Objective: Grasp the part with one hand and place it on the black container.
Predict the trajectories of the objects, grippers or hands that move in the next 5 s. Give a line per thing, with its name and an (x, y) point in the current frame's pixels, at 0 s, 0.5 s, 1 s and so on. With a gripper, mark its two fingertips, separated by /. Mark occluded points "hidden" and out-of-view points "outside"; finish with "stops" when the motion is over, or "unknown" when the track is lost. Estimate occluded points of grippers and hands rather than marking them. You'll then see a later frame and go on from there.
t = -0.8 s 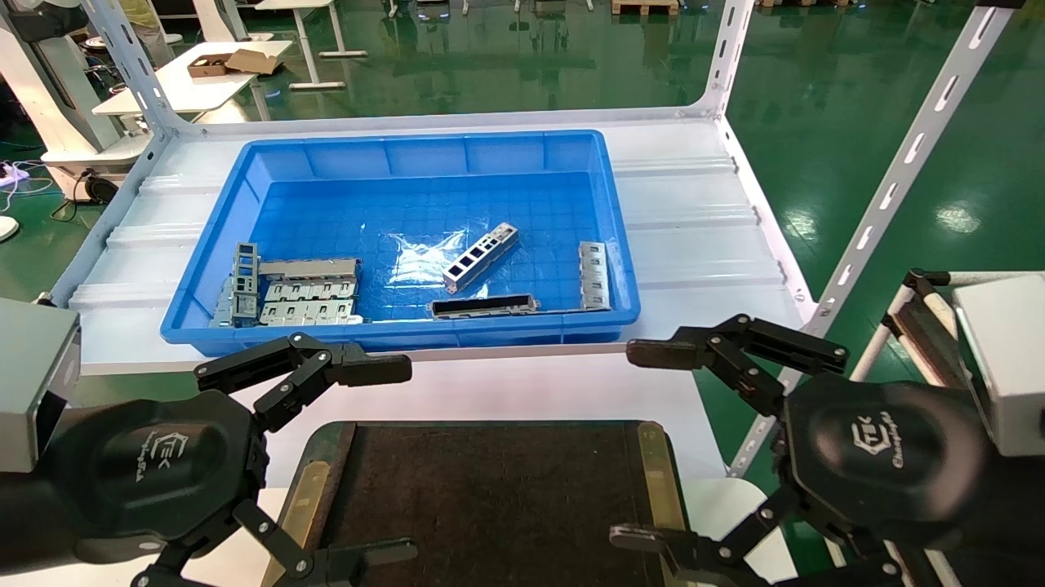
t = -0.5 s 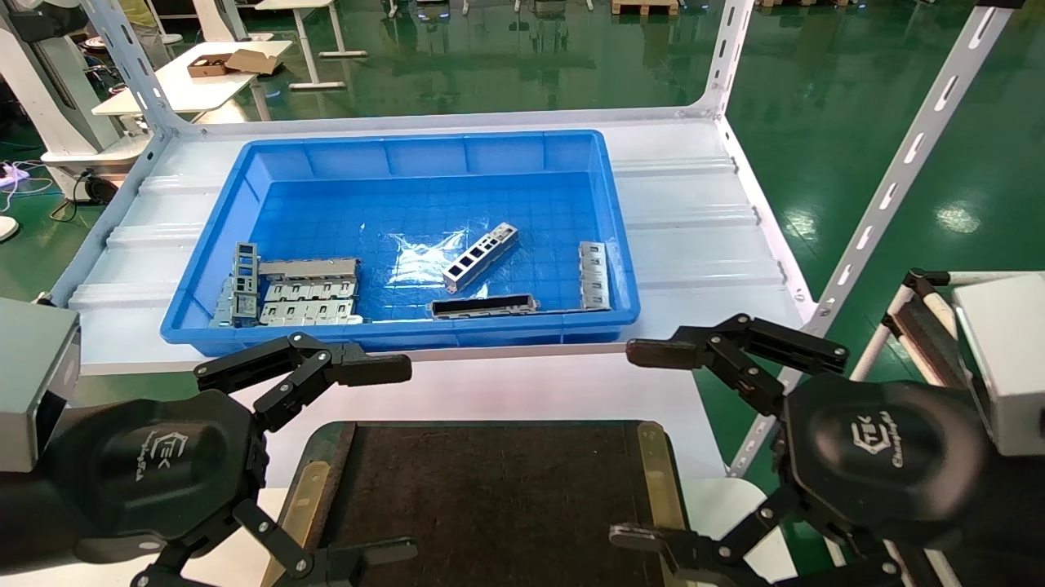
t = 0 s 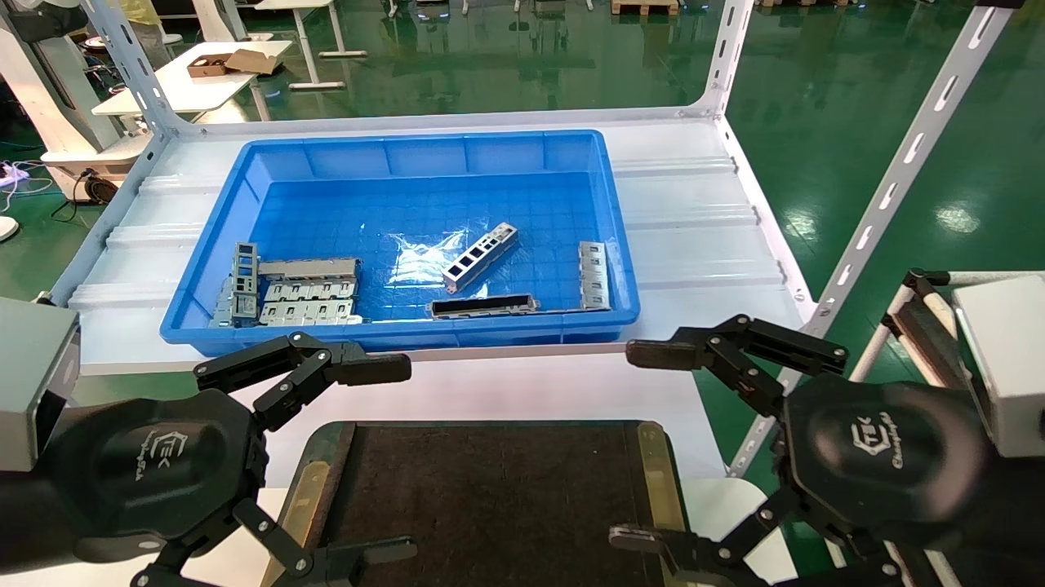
perforated metal bracket: (480, 258) (480, 258) (480, 258) (480, 258) (480, 258) (480, 258) (480, 258) (480, 258) (480, 257) (476, 226) (468, 175)
robot's left gripper: (388, 535)/(388, 388) (389, 533)/(389, 387) (423, 477)/(412, 358) (479, 326)/(447, 252) (491, 260)/(451, 214) (499, 253)/(456, 216) (488, 258)/(444, 226) (486, 262)/(447, 235) (482, 262)/(458, 246) (476, 248)/(466, 242) (471, 182)/(461, 177)
robot's right gripper: (627, 539)/(627, 352) (627, 538)/(627, 352) (627, 538)/(627, 351) (628, 538)/(627, 351) (627, 538)/(627, 351) (627, 538)/(627, 351) (627, 537)/(627, 352) (618, 524)/(619, 360) (600, 485)/(602, 386) (592, 447)/(593, 416) (591, 436)/(591, 427)

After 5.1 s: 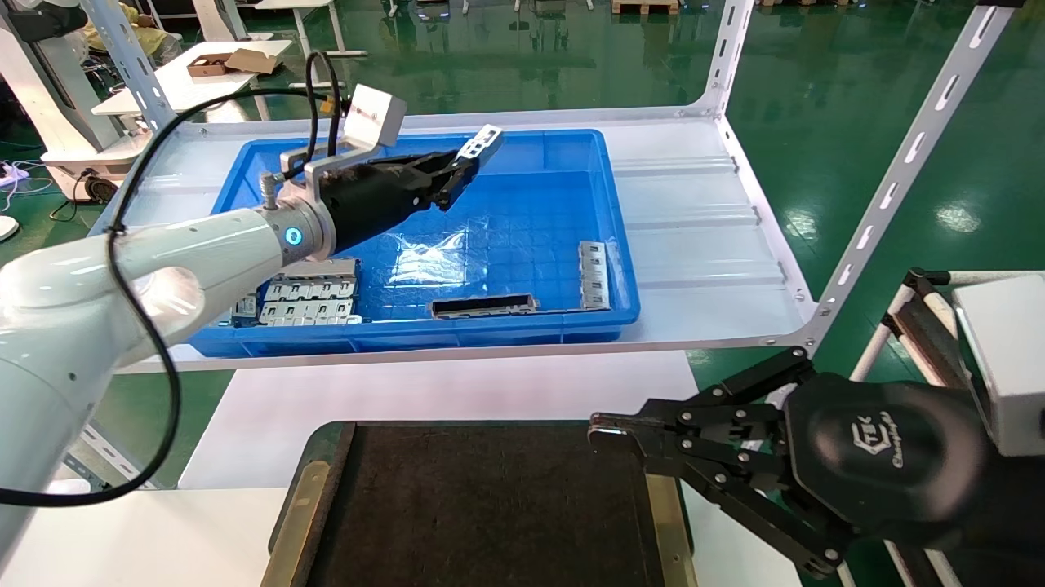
perforated metal bracket: (467, 165) (506, 254) (546, 344) (535, 399) (512, 446) (488, 492) (494, 488) (500, 483) stops
robot's left gripper: (477, 173)/(467, 168) (511, 208)/(502, 201) (525, 327)/(518, 316) (522, 459)/(515, 448) (499, 488)/(489, 484) (487, 489)/(477, 488) (495, 476)/(485, 477) (499, 482)/(489, 484) (500, 485)/(488, 487) (519, 473)/(496, 472) (548, 520)/(507, 494)
robot's right gripper: (591, 436)/(591, 427) (591, 436)/(591, 427) (591, 436)/(591, 427) (591, 436)/(591, 427) (591, 436)/(591, 427) (591, 436)/(591, 427) (591, 436)/(591, 427) (591, 436)/(591, 427) (591, 437)/(591, 426) (593, 459)/(595, 406) (606, 502)/(609, 373)

